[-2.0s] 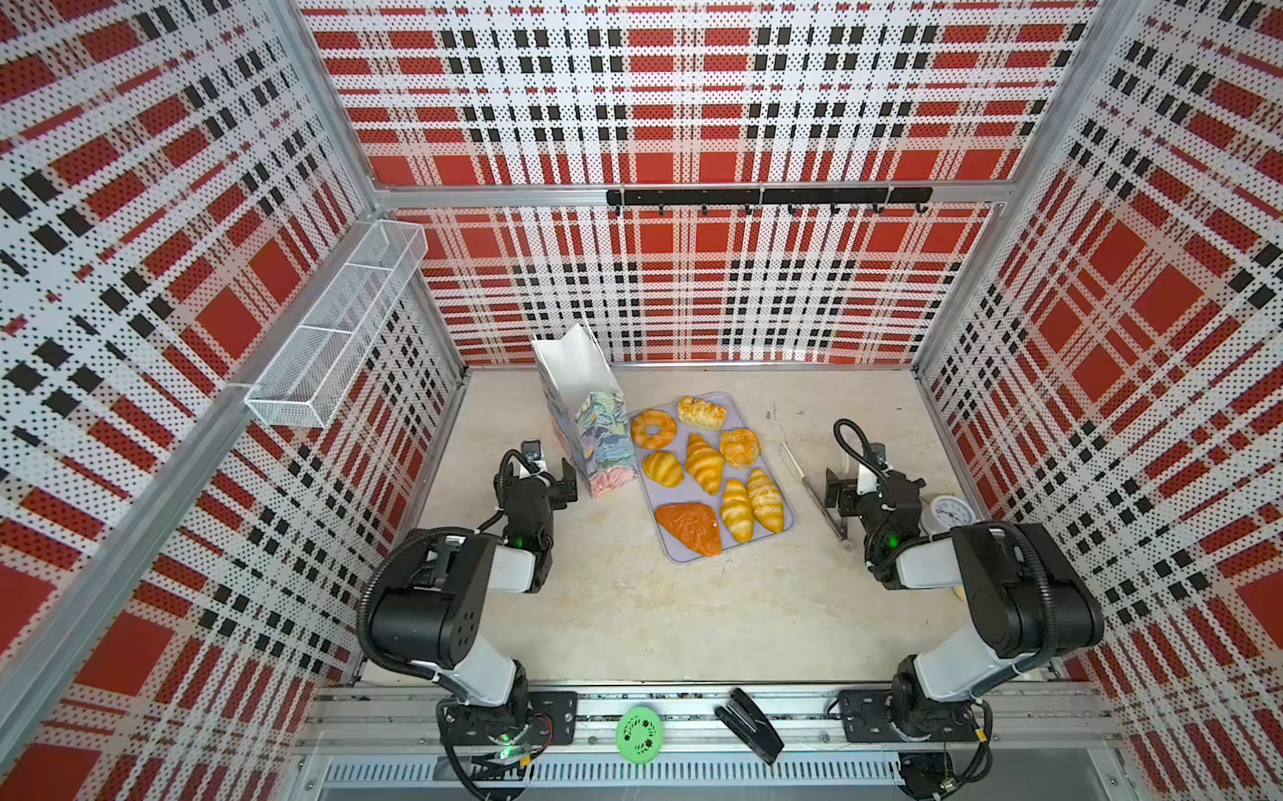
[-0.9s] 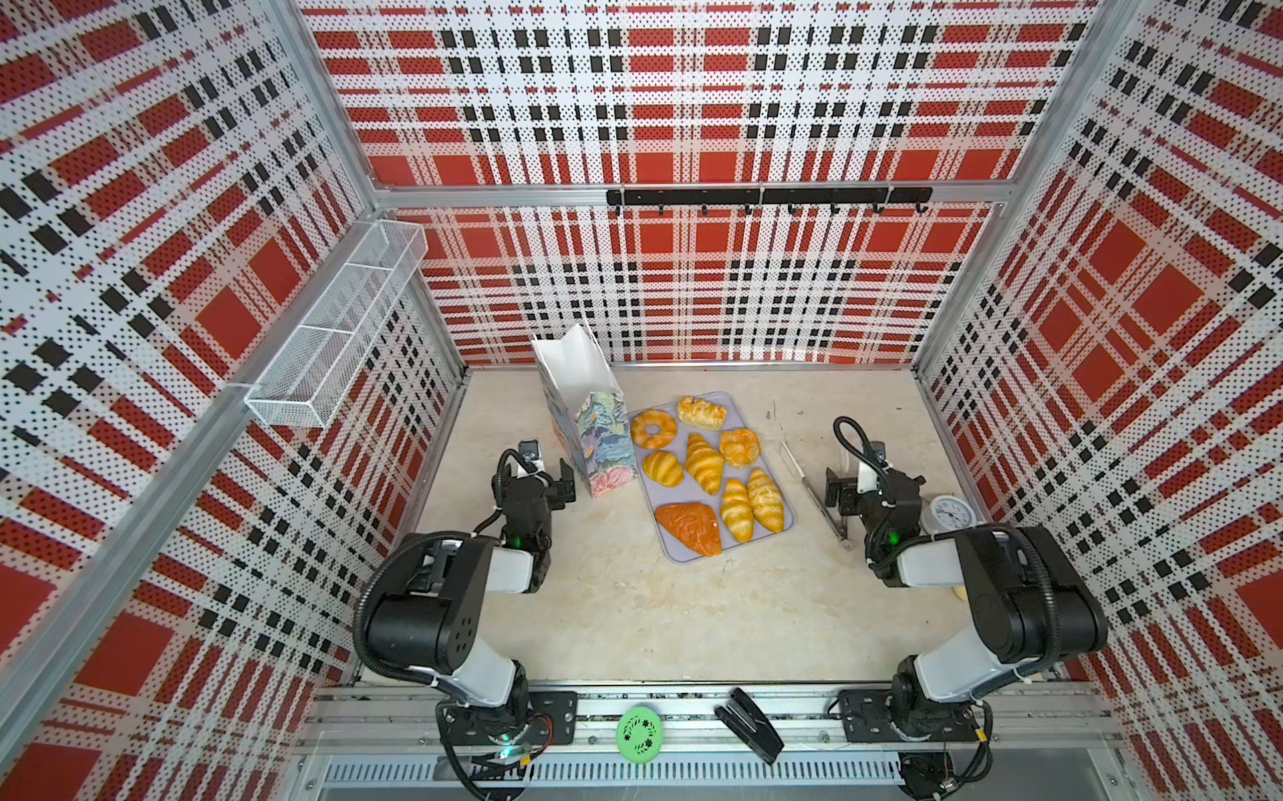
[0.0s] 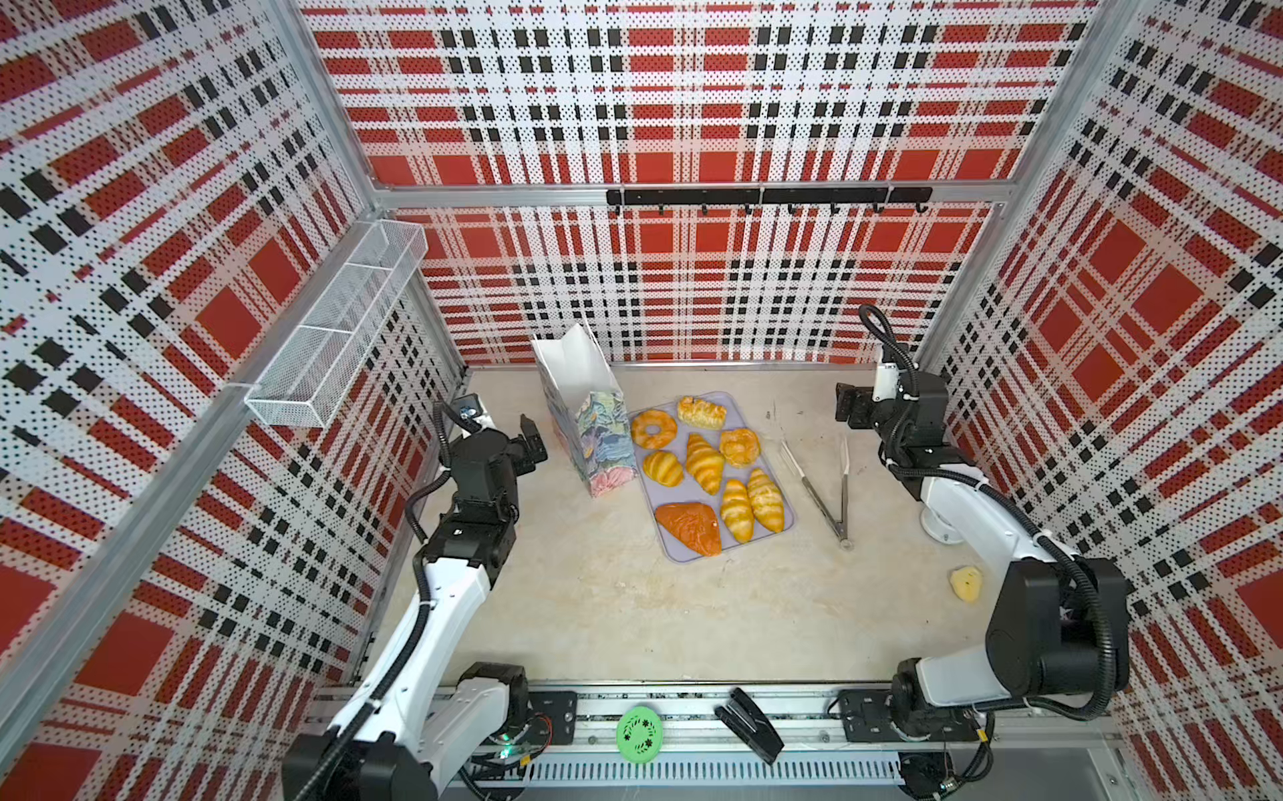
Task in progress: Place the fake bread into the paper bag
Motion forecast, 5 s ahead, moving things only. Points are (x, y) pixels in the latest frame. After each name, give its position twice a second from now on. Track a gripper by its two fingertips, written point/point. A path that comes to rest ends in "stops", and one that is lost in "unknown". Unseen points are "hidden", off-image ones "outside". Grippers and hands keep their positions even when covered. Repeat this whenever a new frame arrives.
robot's left gripper: (468, 437)/(523, 420) (500, 400)/(559, 385) (536, 403)/(578, 386) (538, 401)/(564, 387) (551, 398)/(562, 391) (551, 393)/(551, 393) (547, 398)/(548, 397) (538, 402)/(543, 399) (513, 419)/(555, 400) (522, 404)/(579, 385) (561, 382)/(621, 371)
robot's right gripper: (837, 387)/(880, 386) (837, 379)/(879, 379) (836, 394)/(879, 394) (838, 401)/(880, 401) (840, 408)/(882, 408) (843, 411)/(886, 411) (844, 427)/(886, 427) (846, 439)/(886, 440) (847, 459)/(878, 464) (841, 491)/(864, 496) (838, 501)/(853, 506)

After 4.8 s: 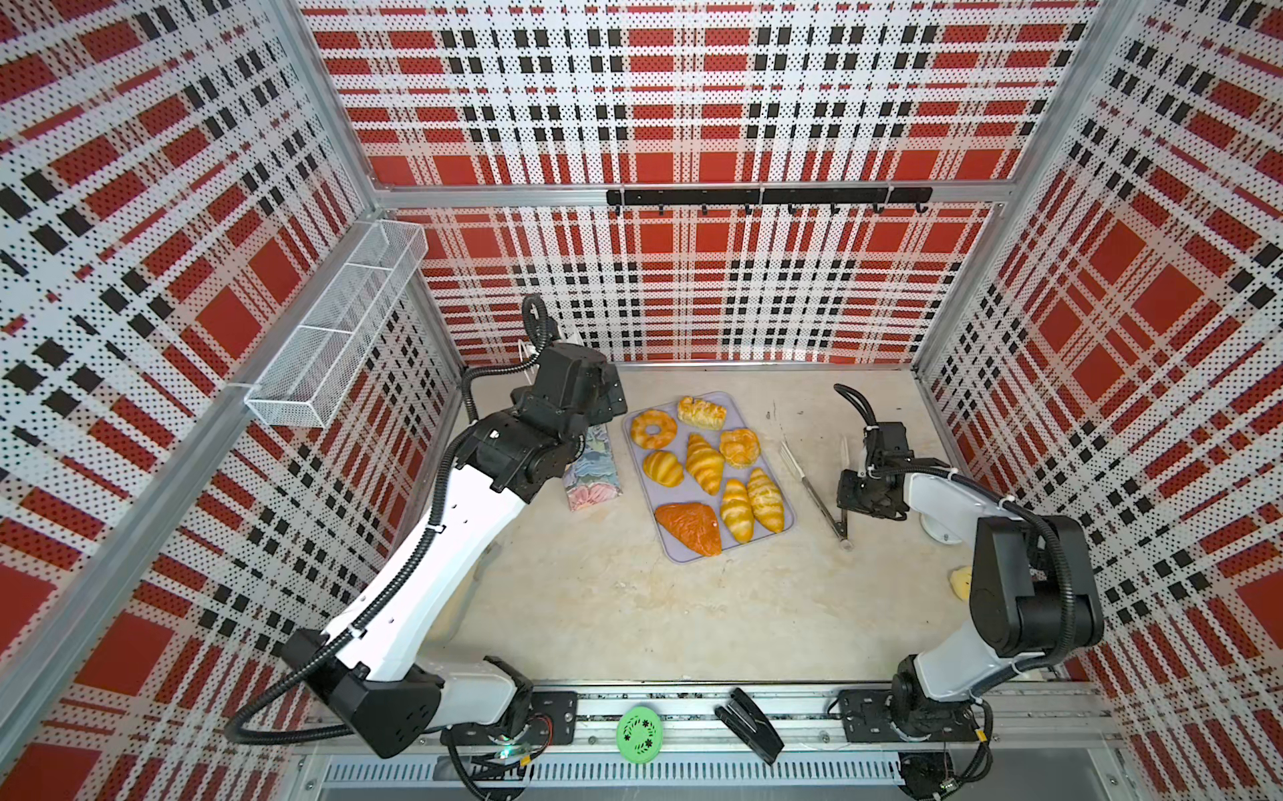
metal tongs with white slotted tips: (824, 481) (832, 479) (827, 429) (821, 385) (804, 369) (787, 370) stops
robot's left gripper: (545, 392)/(605, 377) (575, 374)/(636, 367) (604, 359)/(664, 359) (698, 347)/(749, 356) (756, 355)/(795, 364) (774, 358)/(796, 362) (781, 361)/(795, 364) (785, 362)/(794, 364) (792, 358)/(794, 358) stops
robot's right gripper: (839, 498)/(857, 503) (842, 504)/(846, 505) (845, 467)/(848, 468) (827, 408)/(829, 409) (802, 392)/(803, 393) (781, 405)/(782, 406) (774, 408)/(775, 410) (773, 406)/(774, 407) (774, 403)/(774, 406) (818, 380)/(815, 396) (801, 381)/(791, 393)

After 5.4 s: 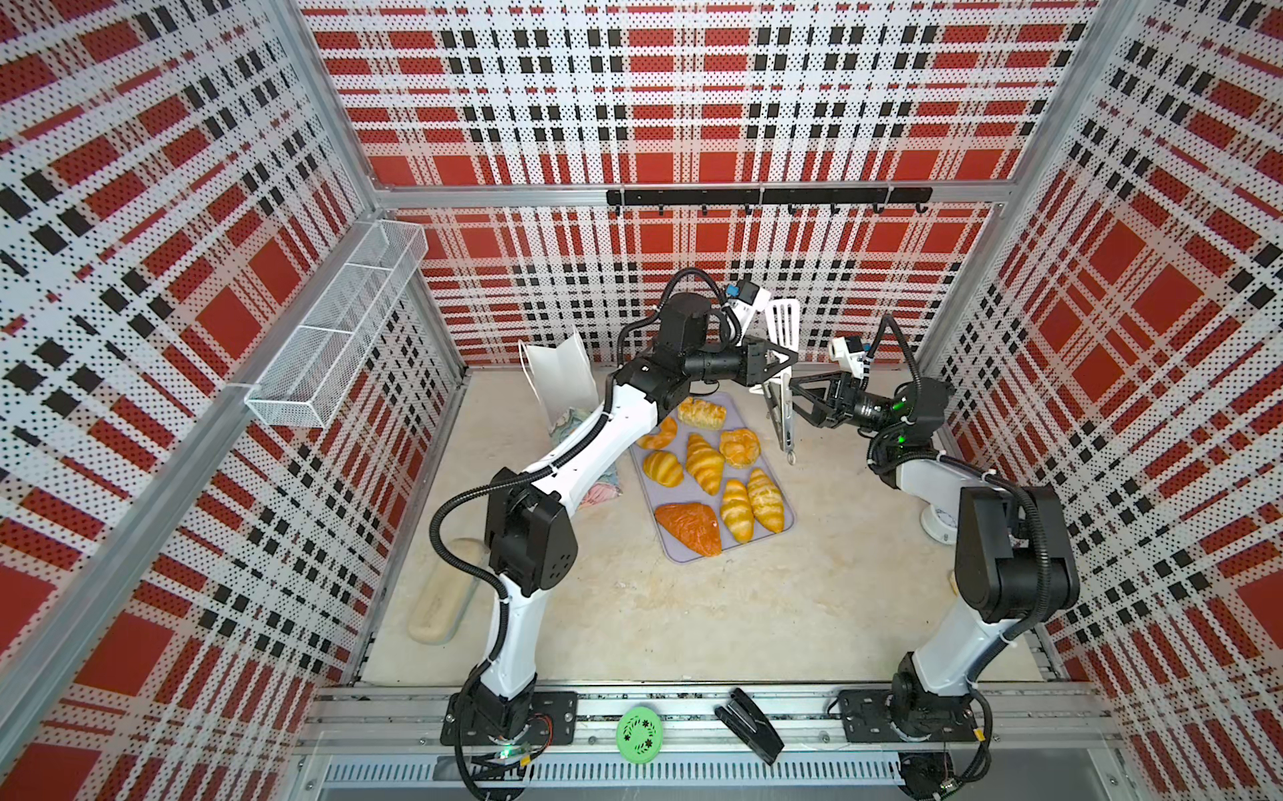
metal tongs with white slotted tips: (782, 374) (787, 372) (796, 372) (803, 372) (804, 376) (804, 373) (807, 371) (809, 370) (810, 368) (809, 401) (809, 429)
robot's left gripper: (796, 356)/(799, 357) (800, 358)/(803, 359) (810, 358)/(813, 359) (818, 356)/(821, 357) (817, 359)/(820, 361) (816, 357)/(819, 359) (820, 354)/(823, 356) (820, 356)/(826, 359) (787, 369)/(805, 376) (748, 374)/(774, 378) (706, 389)/(741, 391)
robot's right gripper: (789, 384)/(780, 396) (783, 387)/(774, 398) (785, 385)/(775, 396) (786, 383)/(777, 394) (785, 385)/(776, 396) (784, 384)/(776, 397) (787, 381)/(778, 395) (792, 381)/(785, 394) (793, 383)/(795, 395) (788, 421)/(809, 426) (797, 448)/(825, 446)

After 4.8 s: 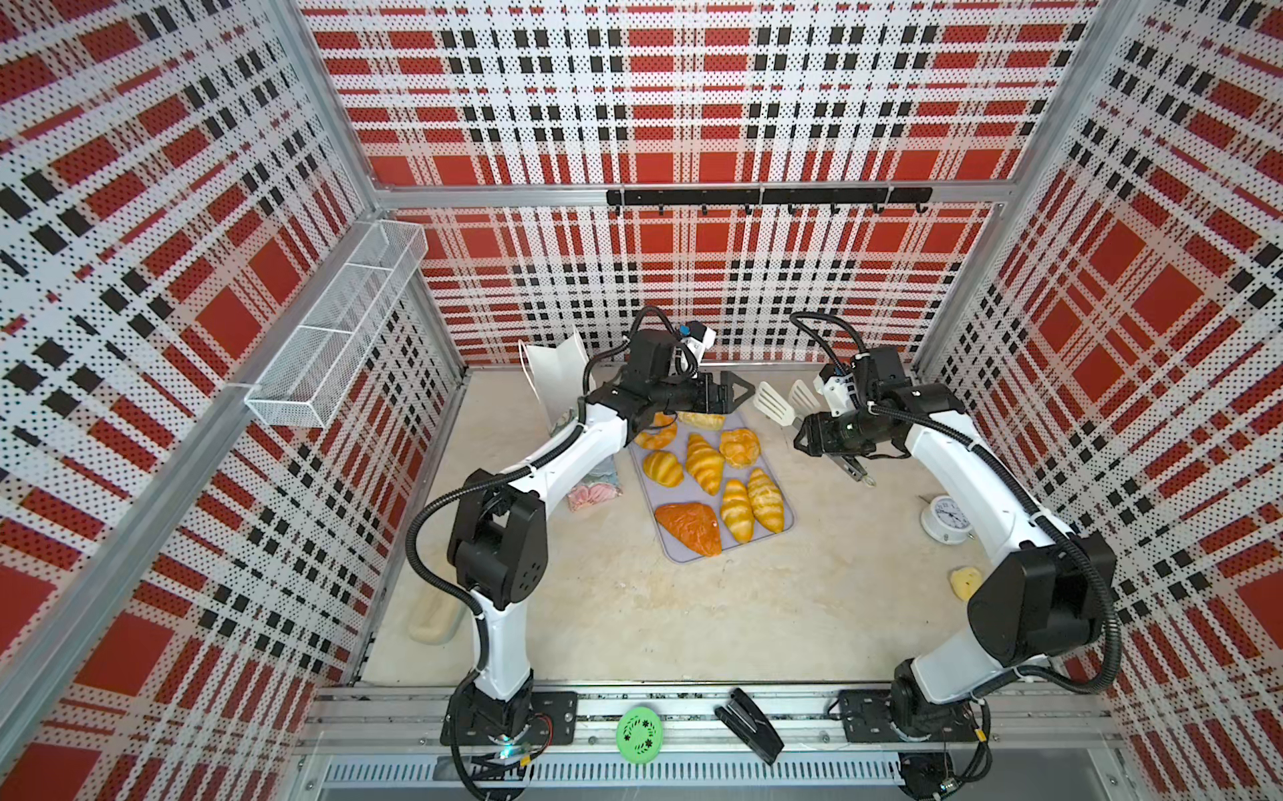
metal tongs with white slotted tips: (812, 423) (806, 439) (804, 475) (802, 508) (801, 521) (798, 523) (791, 514) (788, 514) (787, 507) (785, 497) (772, 473)
striped yellow bread roll: (766, 499) (766, 499) (766, 499) (766, 499) (766, 499) (766, 499) (766, 499) (767, 499) (766, 489) (763, 476) (747, 446)
robot's left gripper: (721, 387)/(753, 389) (686, 390)/(725, 395) (662, 396)/(704, 406) (660, 398)/(704, 417) (634, 407)/(683, 429) (602, 410)/(655, 429) (583, 425)/(637, 442) (565, 434)/(620, 449) (551, 437)/(607, 449) (531, 439)/(588, 444) (507, 444)/(565, 439)
robot's right gripper: (794, 444)/(821, 444) (795, 456)/(823, 452) (792, 504)/(821, 496) (801, 531)/(830, 526) (798, 546)/(827, 540) (796, 552)/(823, 546) (789, 543)/(816, 536) (788, 541)/(815, 533) (791, 539)/(809, 533) (792, 530)/(808, 525) (779, 498)/(794, 494)

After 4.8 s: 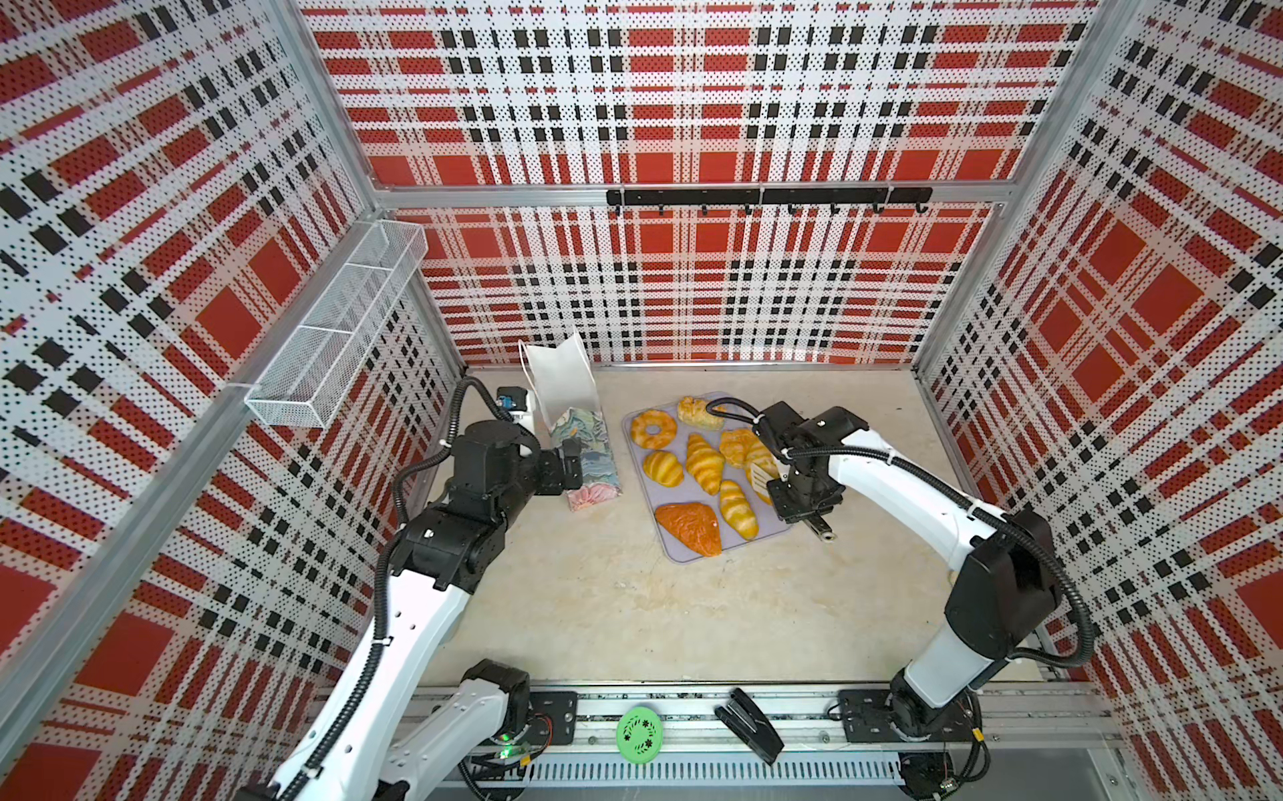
metal tongs with white slotted tips: (784, 491) (754, 447) (721, 409) (682, 396) (652, 394) (621, 393) (617, 399) (624, 404) stops
striped yellow bread roll: (762, 469) (724, 412) (683, 362) (633, 346) (603, 344) (573, 343) (571, 350) (583, 357) (590, 358) stops
robot's left gripper: (519, 443)/(577, 442) (490, 445)/(548, 435) (487, 446)/(540, 429) (489, 456)/(538, 434) (504, 464)/(549, 442) (522, 463)/(563, 441) (543, 457)/(583, 439) stops
robot's right gripper: (790, 518)/(805, 514) (763, 470)/(778, 467) (715, 430)/(728, 427) (671, 417)/(684, 413) (619, 411)/(631, 406) (611, 413)/(624, 407) (616, 417)/(628, 410) (628, 419)/(639, 412) (628, 423)/(647, 412) (632, 421)/(653, 409) (634, 420)/(658, 406)

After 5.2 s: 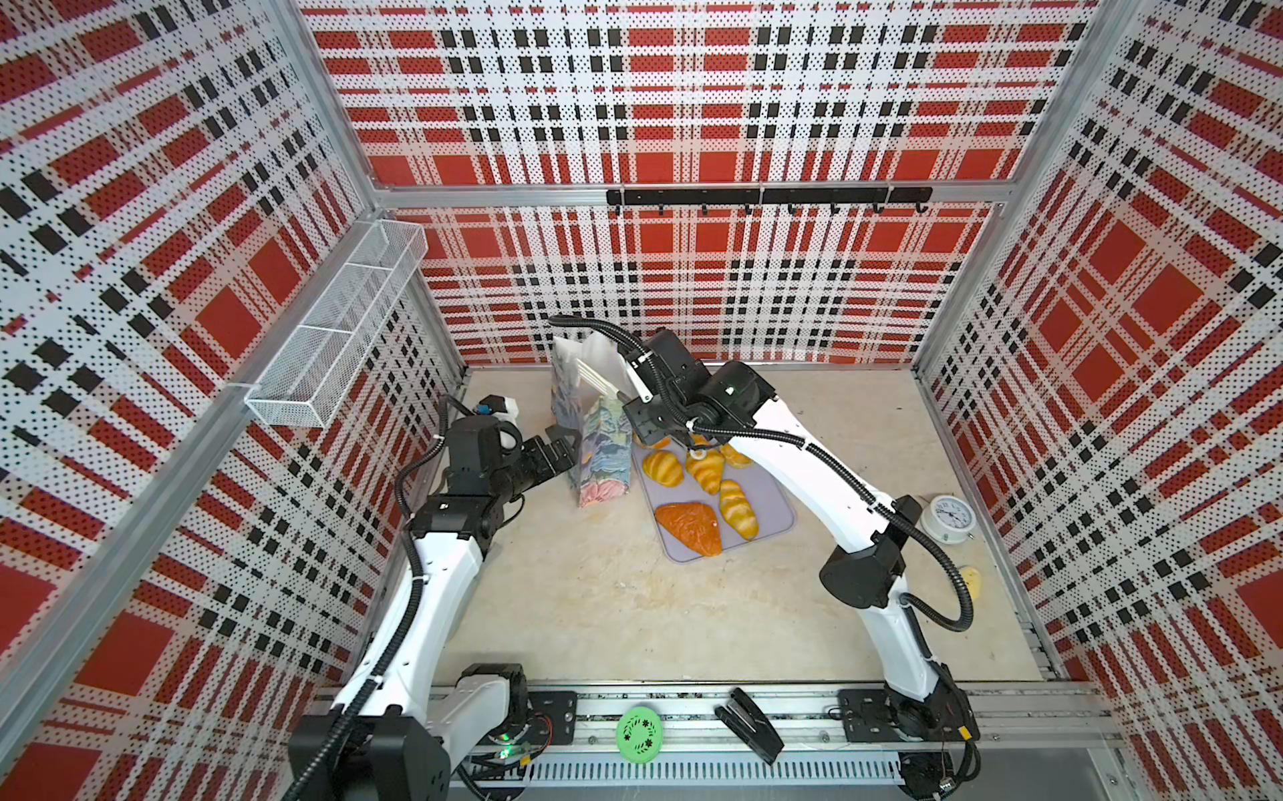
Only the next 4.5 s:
metal tongs with white slotted tips: (631, 407) (639, 392) (722, 396) (780, 475) (796, 529) (786, 531) (771, 529) (768, 526) (768, 520) (769, 508)
striped yellow bread roll: (738, 509) (738, 509) (738, 509) (738, 509) (738, 509) (738, 509) (736, 509) (737, 507) (735, 499) (728, 479)
robot's left gripper: (539, 455)/(578, 435) (545, 462)/(582, 442) (560, 457)/(596, 438) (542, 476)/(586, 455) (585, 545)/(638, 535) (600, 572)/(655, 561) (605, 581)/(659, 571) (611, 587)/(666, 583) (605, 572)/(659, 572) (613, 562)/(666, 569)
robot's right gripper: (632, 419)/(657, 404) (644, 409)/(671, 393) (717, 412)/(744, 399) (780, 497)/(804, 485) (791, 553)/(812, 541) (783, 557)/(803, 547) (769, 554)/(789, 543) (774, 553)/(792, 543) (779, 546)/(790, 539) (779, 533)/(789, 527)

